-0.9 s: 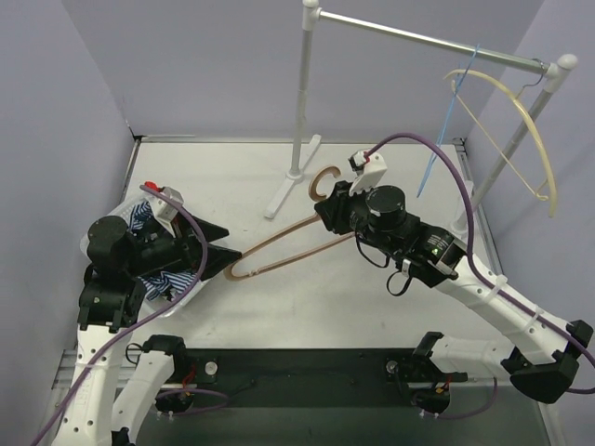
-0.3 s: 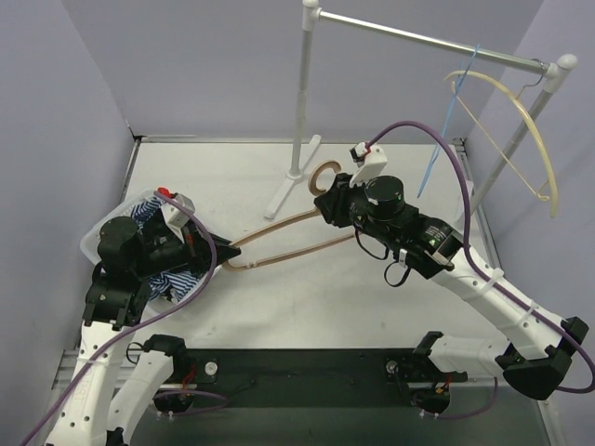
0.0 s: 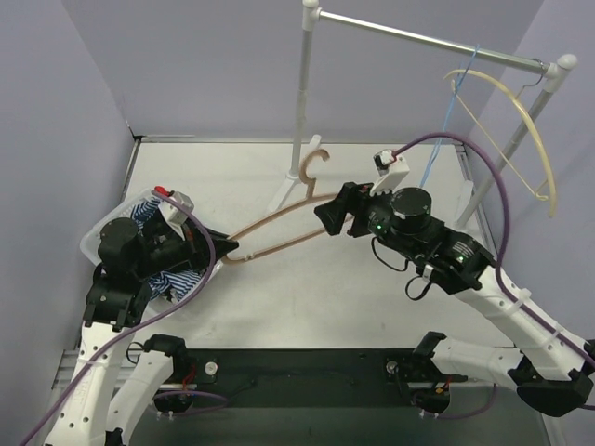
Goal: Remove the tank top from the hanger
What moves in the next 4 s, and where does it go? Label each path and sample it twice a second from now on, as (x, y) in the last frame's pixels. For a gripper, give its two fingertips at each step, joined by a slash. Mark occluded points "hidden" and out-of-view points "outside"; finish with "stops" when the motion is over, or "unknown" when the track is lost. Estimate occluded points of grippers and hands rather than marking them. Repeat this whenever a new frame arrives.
tan plastic hanger: (297, 217) (317, 164) (345, 118) (369, 99) (381, 97) stops
robot's left gripper: (237, 241)/(238, 242) (253, 195)/(255, 196) (291, 154)/(292, 155) (317, 135)/(319, 136) (335, 134)/(337, 136) (303, 141)/(333, 164) (249, 198)/(279, 220) (228, 229)/(254, 250) (228, 233)/(253, 254)
robot's right gripper: (318, 209)/(341, 204) (329, 267)/(353, 251) (342, 275)/(362, 256) (341, 277)/(361, 257) (340, 279)/(360, 259) (342, 276)/(363, 259) (376, 260)/(405, 250) (392, 259)/(422, 248) (392, 259)/(422, 248)

